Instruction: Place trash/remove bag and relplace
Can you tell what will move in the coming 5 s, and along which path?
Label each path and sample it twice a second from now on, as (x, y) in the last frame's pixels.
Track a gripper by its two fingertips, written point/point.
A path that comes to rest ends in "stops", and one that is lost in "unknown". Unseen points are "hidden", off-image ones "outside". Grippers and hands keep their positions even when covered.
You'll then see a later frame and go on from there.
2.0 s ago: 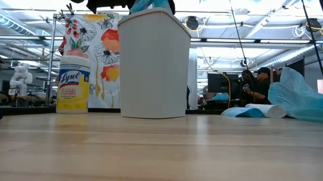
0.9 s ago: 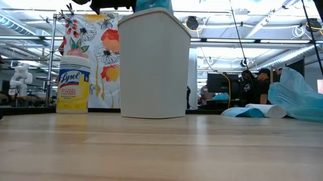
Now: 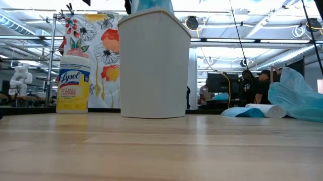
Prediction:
filled blue trash bag: (153, 44) (152, 36) (160, 26) (166, 13) (179, 4) (206, 5) (245, 14) (285, 19) (234, 84) (236, 84) (241, 89)
robot's left gripper: outside outside (116, 13)/(116, 13) (115, 16)/(115, 16) (114, 18)/(114, 18) (115, 17)/(115, 17) (115, 18)/(115, 18) (115, 18)/(115, 18) (113, 19)/(113, 19) (114, 22)/(114, 22) (117, 27)/(117, 27)
robot's right gripper: outside outside outside outside outside outside outside outside outside (231, 33)/(231, 33) (225, 89)/(225, 89)

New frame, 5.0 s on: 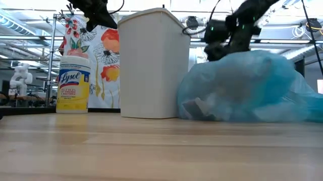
filled blue trash bag: (241, 89) (225, 97) (225, 95) (225, 92) stops
white plastic trash bin: (154, 65) (147, 66) stops
robot's right gripper: (225, 89)/(225, 89) (208, 108)/(208, 108) (197, 86)/(200, 89) (212, 62)/(219, 71) (232, 60)/(238, 65) (239, 65)/(246, 68) (248, 58)/(255, 59) (261, 53)/(270, 56) (287, 53)/(288, 53) (295, 61)/(302, 61) (295, 80)/(314, 79)

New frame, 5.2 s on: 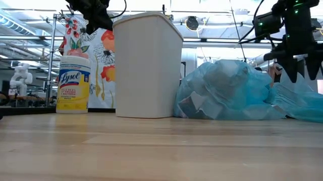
empty blue trash bag: (300, 100) (300, 101) (303, 106) (301, 86) (297, 56) (256, 26) (191, 4) (170, 2) (163, 1) (150, 2) (151, 8)
robot's right gripper: (295, 82)/(314, 80) (289, 94)/(305, 91) (299, 115)/(315, 113) (306, 101)/(307, 101) (281, 38)/(281, 38) outside outside outside outside outside outside

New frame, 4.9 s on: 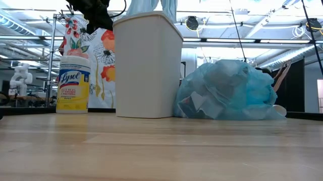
empty blue trash bag: (151, 5) (151, 18) (155, 26) (162, 28) (160, 32) (147, 37) (146, 38) (147, 38) (144, 38) stops
robot's left gripper: (117, 30)/(117, 30) (115, 31)/(115, 31) (115, 32)/(115, 32) (115, 32)/(115, 32) (115, 32)/(115, 32) (115, 32)/(115, 32) (114, 34)/(114, 34) (114, 34)/(114, 34) (113, 35)/(113, 35) (111, 27)/(111, 27) (119, 13)/(119, 13)
robot's right gripper: outside outside outside outside outside (150, 10)/(150, 10) (153, 15)/(154, 18) (175, 16)/(176, 22) (180, 9)/(181, 12) outside outside

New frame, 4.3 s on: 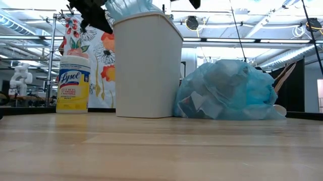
empty blue trash bag: (143, 38) (142, 38) (142, 37) (141, 37) (143, 37) (144, 36) (146, 36) stops
robot's left gripper: (112, 33)/(112, 33) (114, 19)/(114, 19) (124, 8)/(124, 8) (125, 3)/(125, 3) (139, 5)/(139, 5) outside (140, 11)/(140, 11) (132, 24)/(132, 24) (127, 21)/(127, 21) (134, 9)/(134, 9) (130, 19)/(130, 19)
robot's right gripper: (172, 1)/(172, 1) outside (163, 12)/(163, 12) (169, 5)/(169, 5) outside (159, 9)/(159, 9) (176, 24)/(176, 24) (189, 32)/(189, 32) (188, 21)/(188, 21) (168, 2)/(168, 2) (156, 20)/(156, 20)

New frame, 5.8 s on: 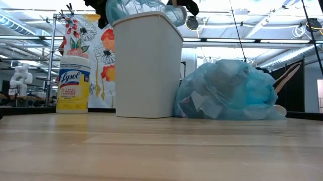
empty blue trash bag: (146, 36) (147, 37) (146, 37) (146, 37) (148, 42) (144, 45) (142, 45) (141, 43) stops
robot's left gripper: (127, 24)/(127, 24) (127, 7)/(127, 7) (123, 7)/(123, 7) (128, 10)/(128, 10) (129, 7)/(129, 7) (122, 10)/(122, 10) (107, 18)/(107, 18) (115, 1)/(115, 1) (111, 21)/(111, 21) (118, 41)/(118, 41) (128, 49)/(128, 49)
robot's right gripper: (165, 9)/(165, 9) (166, 32)/(166, 32) (166, 31)/(166, 31) (155, 18)/(155, 18) (165, 42)/(165, 42) (163, 35)/(163, 35) (170, 41)/(170, 41) (170, 26)/(170, 26) (182, 37)/(182, 37) (182, 48)/(182, 48) (169, 59)/(169, 59)

